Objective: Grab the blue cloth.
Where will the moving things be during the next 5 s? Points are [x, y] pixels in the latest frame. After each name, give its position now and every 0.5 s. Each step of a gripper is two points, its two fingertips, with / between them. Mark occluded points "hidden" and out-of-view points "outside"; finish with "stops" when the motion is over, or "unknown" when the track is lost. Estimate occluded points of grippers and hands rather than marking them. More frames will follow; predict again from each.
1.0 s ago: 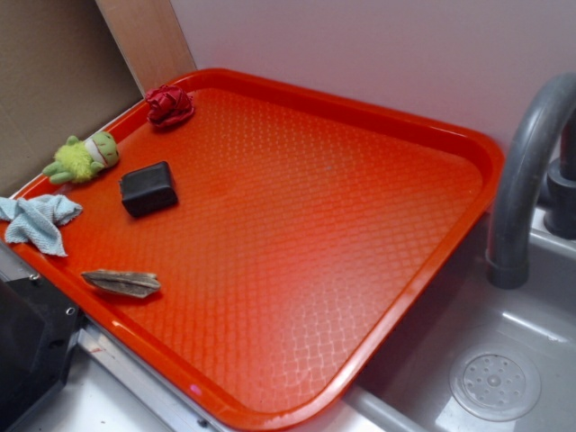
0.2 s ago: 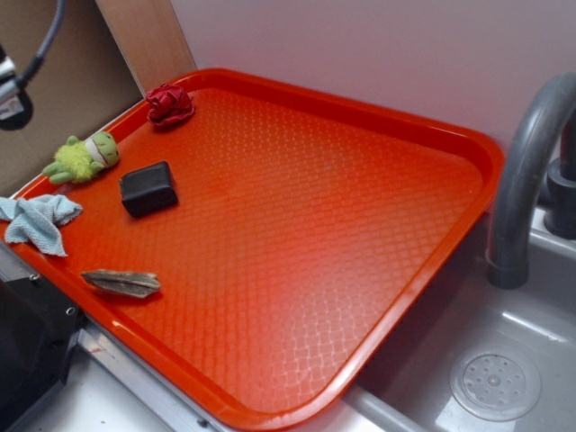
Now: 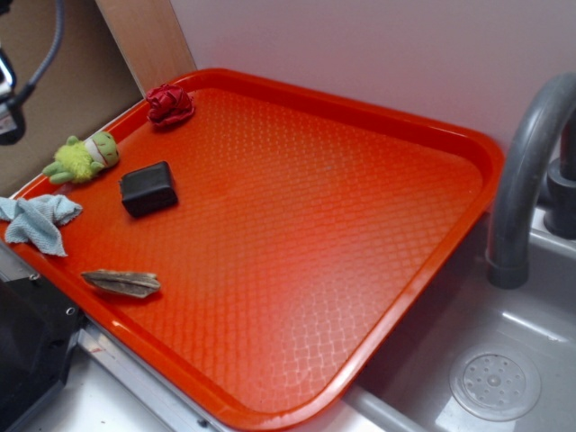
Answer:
light blue cloth: [38, 220] [38, 220] [38, 220] [38, 220] [38, 219] [38, 215] [38, 208] [39, 201] [39, 202] [43, 203] [45, 201]
robot's right gripper: [1, 80]/[16, 116] [4, 121]/[18, 165] [4, 119]/[19, 164] [28, 169]/[42, 213] [26, 187]/[38, 231] [25, 197]/[34, 226] [17, 181]/[23, 197] [16, 167]/[21, 178] [15, 186]/[24, 218] [26, 185]/[40, 225] [26, 189]/[37, 217]

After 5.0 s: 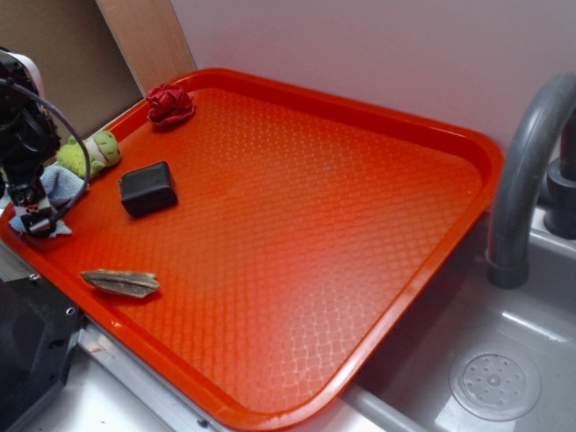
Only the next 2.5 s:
light blue cloth: [45, 201] [42, 186] [41, 102] [41, 19] [99, 11] [119, 33]
robot's right gripper: [26, 189]/[37, 217] [21, 191]/[27, 205] [19, 82]/[26, 93] outside outside [112, 20]/[122, 29]

